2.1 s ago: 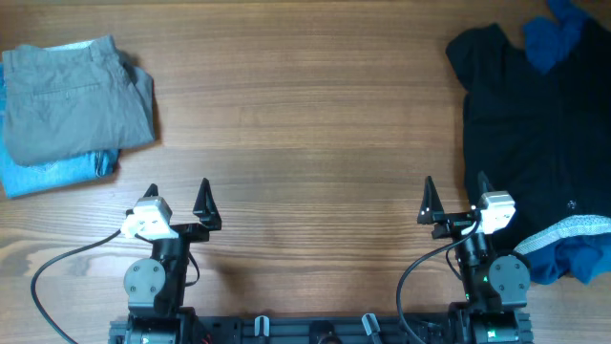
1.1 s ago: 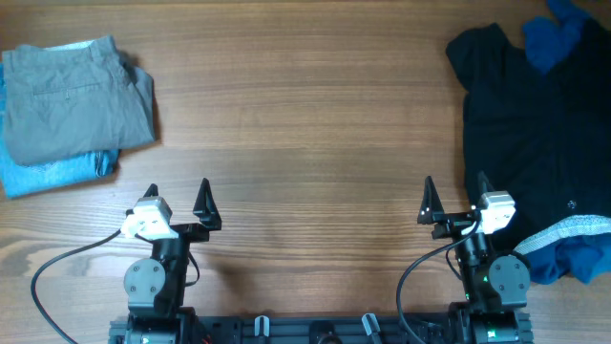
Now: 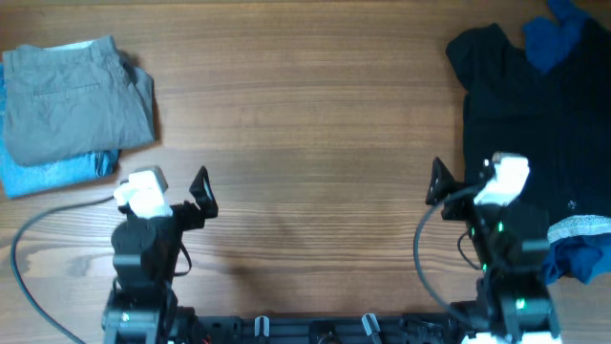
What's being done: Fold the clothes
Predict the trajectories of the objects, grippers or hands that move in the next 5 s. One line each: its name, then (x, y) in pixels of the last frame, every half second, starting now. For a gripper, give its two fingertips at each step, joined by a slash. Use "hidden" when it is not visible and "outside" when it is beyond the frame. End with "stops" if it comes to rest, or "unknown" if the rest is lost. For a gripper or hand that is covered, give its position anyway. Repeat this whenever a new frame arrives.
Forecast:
black shorts: (540, 134) (540, 134) (540, 133) (531, 130) (507, 129) (499, 132) (491, 134) (477, 136) (449, 140) (437, 142) (430, 146)
blue shirt: (563, 158) (563, 158) (563, 158) (560, 158) (555, 158) (552, 158) (548, 159) stops
robot's left gripper: (154, 178)/(203, 170) (163, 174)/(211, 164) (164, 174)/(212, 164) (164, 174)/(212, 164) (164, 173)/(212, 163) (172, 170)/(219, 161) (185, 170)/(229, 162) (185, 171)/(230, 163) (185, 168)/(229, 160) (185, 168)/(230, 160) (212, 170)/(250, 162)
robot's right gripper: (437, 160)/(486, 163) (430, 166)/(477, 170) (477, 190)/(490, 194) (490, 141)/(494, 142) (375, 131)/(380, 130) (351, 152)/(371, 152) (361, 191)/(389, 190) (369, 193)/(370, 193) (307, 184)/(308, 184) (285, 177)/(322, 167) (387, 128)/(435, 132)

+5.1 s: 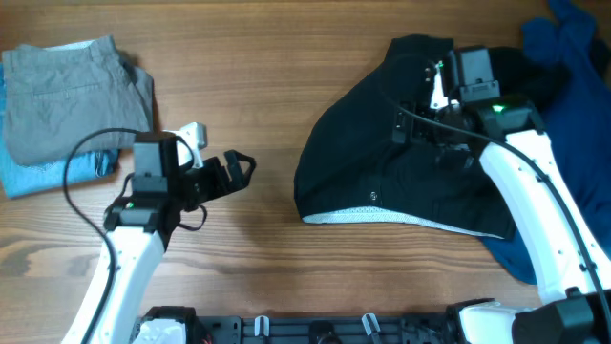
black shorts: (430, 146) (428, 146) (366, 133) (264, 112) (264, 112) (264, 112) (264, 112) (264, 112) (264, 114) (263, 120) (287, 128)
blue shirt: (544, 159) (544, 159) (544, 159) (544, 159) (544, 159) (548, 157) (556, 154) (562, 153) stops
robot's left gripper: (217, 175)/(254, 163) (297, 207)/(320, 190) (210, 116)/(210, 115) (190, 179)/(221, 145) (236, 201)/(274, 182) (237, 215)/(274, 197) (236, 216)/(274, 198) (229, 224)/(268, 206) (226, 228)/(265, 210) (214, 249)/(256, 231) (208, 247)/(249, 227)
robot's right gripper: (395, 125)/(444, 130) (398, 127)/(447, 133) (398, 127)/(447, 133) (397, 121)/(446, 128) (446, 153)/(448, 153) (432, 188)/(435, 190) (527, 222)/(530, 226) (436, 131)/(462, 144) (414, 146)/(415, 147) (393, 147)/(413, 162) (410, 161)/(410, 161)

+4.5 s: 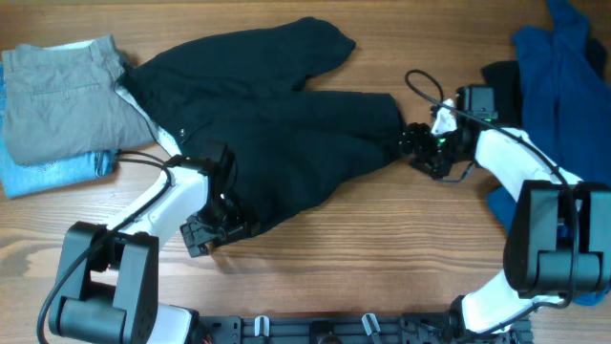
black shorts: (263, 120) (289, 128) (305, 135) (311, 138) (313, 140) (313, 140) (313, 140) (312, 140) (304, 139) (304, 130) (337, 136)
robot's left gripper: (212, 252)/(253, 234) (208, 246)/(249, 226) (209, 242)/(250, 222) (238, 233)/(264, 215) (241, 250)/(267, 222) (243, 249)/(257, 225) (250, 248)/(256, 236) (250, 241)/(251, 241) (224, 237)/(224, 237) (219, 208)/(219, 208) (227, 201)/(228, 201)
robot's right gripper: (390, 148)/(410, 162) (411, 165)/(411, 165) (450, 224)/(451, 224) (447, 210)/(448, 210) (444, 204)/(447, 205) (439, 199)/(450, 207) (434, 197)/(453, 206) (433, 199)/(456, 207) (435, 202)/(435, 203) (464, 179)/(465, 180) (540, 151)/(541, 152)

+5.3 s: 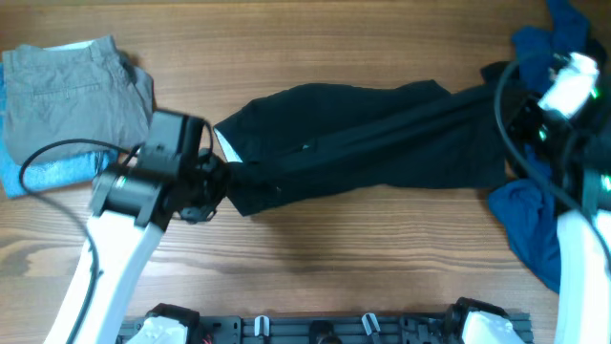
black shorts: (363, 143) (351, 135) (345, 125) (342, 132) stops
robot's left gripper: (224, 186)/(224, 186) (222, 161)/(222, 160) (216, 128)/(217, 126) (195, 143)/(222, 108) (204, 180)/(235, 148) (218, 126)/(241, 106) (207, 112)/(224, 96) (269, 127)/(294, 121) (251, 85)/(278, 78) (215, 93)/(251, 75) (212, 167)/(249, 147)
robot's right gripper: (506, 91)/(507, 91) (446, 57)/(447, 57) (434, 38)/(438, 38) (416, 70)/(432, 74) (419, 124)/(440, 130) (418, 125)/(441, 132) (418, 127)/(441, 134) (417, 127)/(441, 134) (416, 133)/(441, 141) stops

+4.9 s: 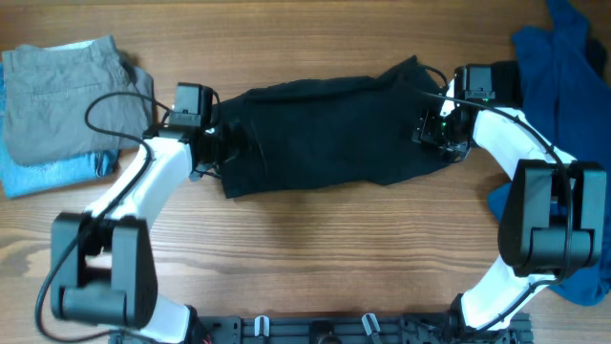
black shorts: (337, 133) (342, 132) (322, 149) (316, 148) (310, 147) (304, 146) (331, 148) (345, 154) (344, 158) (342, 169) (341, 174)
robot's left gripper: (209, 161)/(247, 141) (242, 153)/(251, 148) (216, 163)/(216, 163) (224, 134)/(224, 134) (248, 110)/(248, 109) (245, 116)/(247, 114) (322, 123)/(325, 122) (343, 124)/(361, 120) (275, 82)/(292, 73) (269, 141)/(282, 137) (252, 190)/(261, 187)
robot's right gripper: (415, 134)/(442, 142) (415, 135)/(442, 144) (415, 121)/(442, 128) (318, 159)/(336, 158) (260, 185)/(277, 183) (361, 147)/(384, 149) (382, 160)/(406, 161) (392, 170)/(416, 172) (365, 129)/(388, 130) (368, 184)/(395, 187) (379, 143)/(407, 144)

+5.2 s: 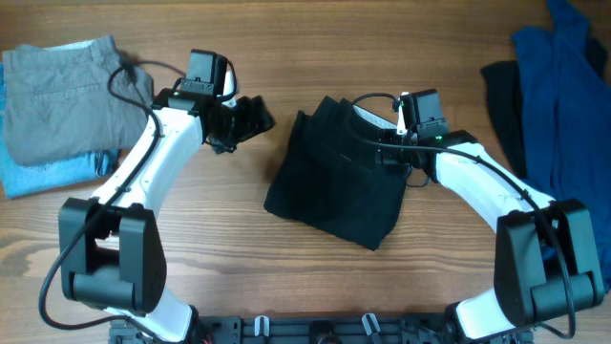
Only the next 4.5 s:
black shorts: (341, 174) (343, 175) (281, 138) (145, 78) (88, 75) (88, 82) (88, 90) (80, 97) stops
robot's left gripper: (242, 138)/(276, 123) (290, 160)/(318, 147) (289, 161)/(289, 161) (96, 50)/(97, 50) (34, 80)/(36, 79) outside/(34, 83) (29, 90)/(65, 57) (33, 141)/(50, 103) (78, 59)/(113, 27) (190, 150)/(240, 137)
robot's right gripper: (378, 145)/(408, 145) (378, 146)/(408, 146) (381, 151)/(413, 150) (391, 132)/(427, 130) (391, 132)/(427, 131) (390, 132)/(428, 131) (390, 134)/(429, 133) (391, 141)/(430, 139) (387, 137)/(428, 137) (419, 161)/(460, 177)

